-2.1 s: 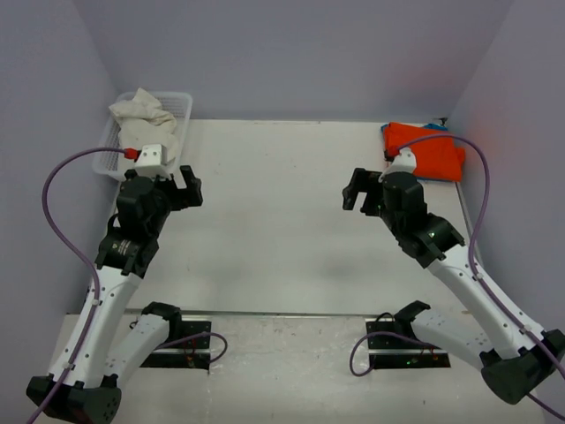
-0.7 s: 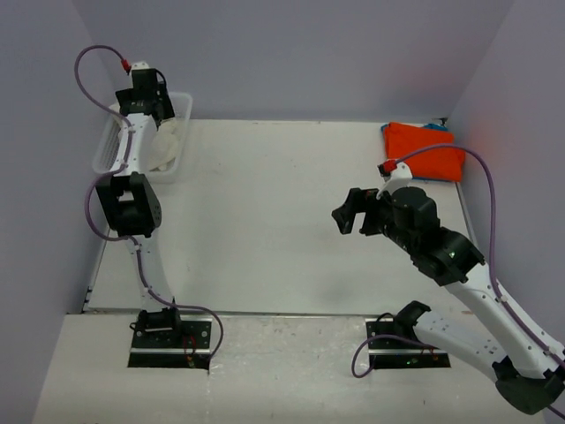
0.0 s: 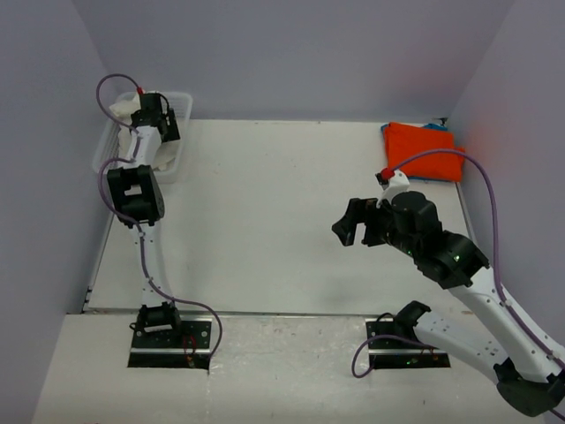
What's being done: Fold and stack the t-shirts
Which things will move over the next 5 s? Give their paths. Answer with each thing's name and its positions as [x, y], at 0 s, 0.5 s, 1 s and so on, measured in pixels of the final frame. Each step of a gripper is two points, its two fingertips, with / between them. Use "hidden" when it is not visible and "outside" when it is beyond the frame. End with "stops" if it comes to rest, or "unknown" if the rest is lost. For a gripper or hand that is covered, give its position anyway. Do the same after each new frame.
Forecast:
white t-shirt: [146, 131] [151, 121] [157, 112] [208, 116] [236, 204] [245, 210] [271, 169] [264, 170] [259, 176] [263, 201] [263, 201]
robot's left gripper: [149, 142]/[172, 138] [163, 142]/[163, 142] [153, 70]/[153, 70] outside [175, 78]/[175, 78] [285, 93]/[285, 93] [314, 141]/[314, 141] [299, 119]/[299, 119] [297, 89]/[307, 96] [210, 132]/[239, 129] [188, 174]/[216, 167]
robot's right gripper: [333, 226]/[363, 221] [329, 224]/[358, 221] [324, 226]/[354, 223] [330, 225]/[361, 227] [323, 228]/[355, 227] [313, 216]/[349, 213] [298, 222]/[332, 215] [292, 218]/[327, 215] [299, 217]/[335, 217] [277, 211]/[310, 203] [234, 195]/[257, 186]

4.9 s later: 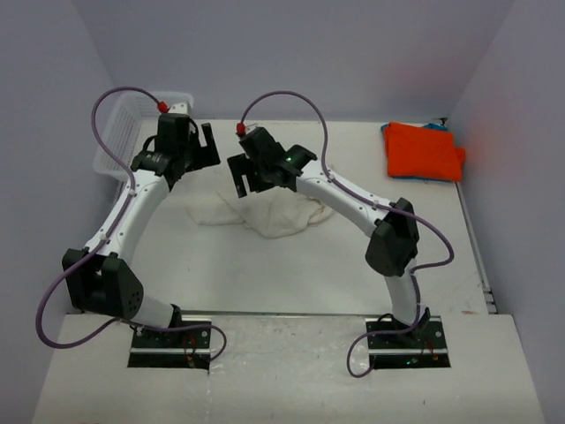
white t-shirt: [263, 201] [263, 201] [263, 201] [264, 200] [267, 197] [272, 202] stops
robot's left gripper: [188, 163]/[216, 156] [176, 172]/[204, 163] [184, 178]/[211, 170] [186, 187]/[212, 179] [192, 207]/[216, 198] [208, 218]/[228, 207] [222, 219]/[238, 209] [244, 230]/[260, 223] [239, 230]/[256, 224] [236, 220]/[255, 220] [226, 233]/[244, 234]
robot's right gripper: [240, 191]/[264, 183] [236, 220]/[256, 212] [242, 215]/[259, 209] [254, 212]/[257, 211] [257, 184]/[257, 184] [258, 182]/[258, 182] [274, 176]/[274, 176] [276, 175]/[293, 172] [278, 151]/[296, 149] [293, 180]/[311, 177] [323, 180]/[342, 176]

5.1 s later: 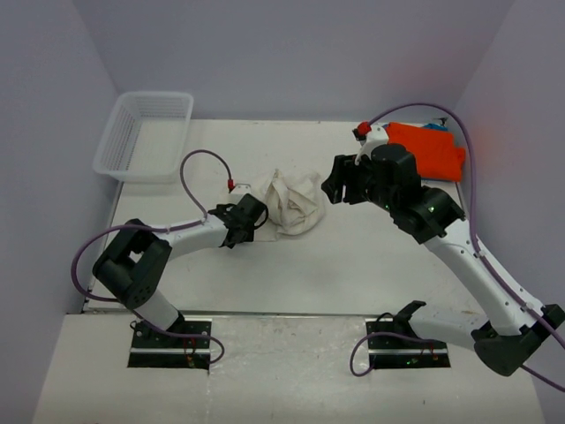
robot's left gripper: [224, 232]/[242, 232] [229, 232]/[243, 232] [235, 227]/[248, 227] [240, 228]/[243, 228] [234, 221]/[234, 221] [223, 225]/[223, 225] [222, 229]/[222, 229] [223, 232]/[223, 232] stops
robot's right gripper: [323, 184]/[342, 180] [323, 191]/[342, 187] [324, 190]/[343, 187] [323, 193]/[342, 189] [316, 198]/[334, 194] [270, 187]/[287, 182] [247, 200]/[263, 195] [247, 201]/[262, 196] [249, 203]/[264, 199] [247, 198]/[260, 193] [252, 196]/[263, 193]

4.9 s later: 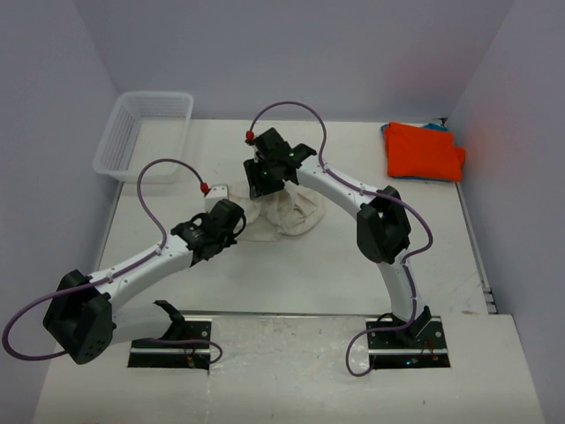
white t-shirt: [274, 207] [274, 207] [274, 207] [274, 199] [270, 185] [298, 180] [312, 193] [312, 186] [291, 167] [287, 142] [314, 168]
robot's left gripper: [224, 234]/[224, 234] [225, 236]/[225, 236] [224, 237]/[224, 237] [211, 185]/[211, 185] [164, 156]/[164, 156] [129, 124]/[129, 124] [110, 107]/[110, 107] [162, 108]/[162, 108] [155, 107]/[155, 107] [152, 83]/[152, 83] [113, 87]/[113, 87]
robot's right gripper: [251, 197]/[262, 193] [257, 195]/[263, 193] [264, 193]/[264, 193] [309, 145]/[309, 145] [381, 100]/[381, 100] [485, 90]/[485, 90] [528, 62]/[528, 62] [482, 39]/[482, 39] [399, 58]/[399, 58] [410, 54]/[410, 54] [509, 70]/[509, 70]

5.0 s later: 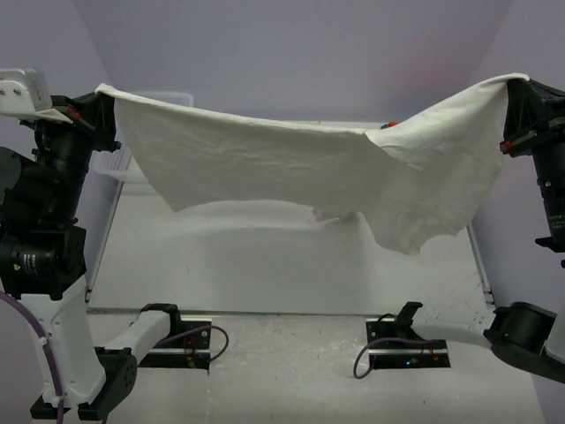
white t-shirt: [318, 166] [272, 194] [280, 174] [289, 153] [281, 102] [319, 137] [286, 210] [282, 232] [285, 216] [285, 218] [285, 223]
robot's left gripper: [112, 87]/[112, 87] [119, 53]/[119, 53] [92, 64]/[92, 64] [158, 61]/[158, 61] [154, 36]/[154, 36] [92, 60]/[92, 60] [153, 72]/[153, 72] [198, 147]/[198, 147] [199, 154]/[199, 154] [192, 153]/[192, 153] [192, 162]/[192, 162]
robot's right gripper: [511, 70]/[511, 70] [437, 39]/[437, 39] [491, 37]/[491, 37] outside [387, 16]/[387, 16] [540, 31]/[540, 31] [436, 27]/[436, 27] [362, 115]/[362, 115] [362, 113]/[362, 113] [368, 139]/[368, 139] [358, 157]/[358, 157]

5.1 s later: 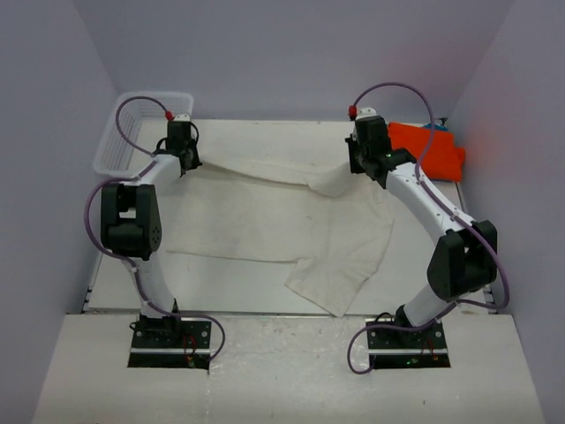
robot's left gripper: [192, 163]/[192, 163] [183, 178]/[206, 172] [192, 171]/[216, 166] [217, 169]/[239, 169] [221, 166]/[243, 167] [227, 158]/[249, 159] [228, 161]/[250, 162] [228, 161]/[250, 163] [227, 165]/[249, 167] stops
robot's right gripper: [357, 162]/[357, 162] [360, 181]/[360, 181] [360, 182]/[360, 182] [361, 208]/[366, 208] [357, 158]/[383, 161] [367, 167]/[382, 168] [366, 167]/[377, 168] [370, 172]/[374, 172] [381, 174]/[381, 174] [383, 176]/[389, 177] [369, 172]/[390, 175]

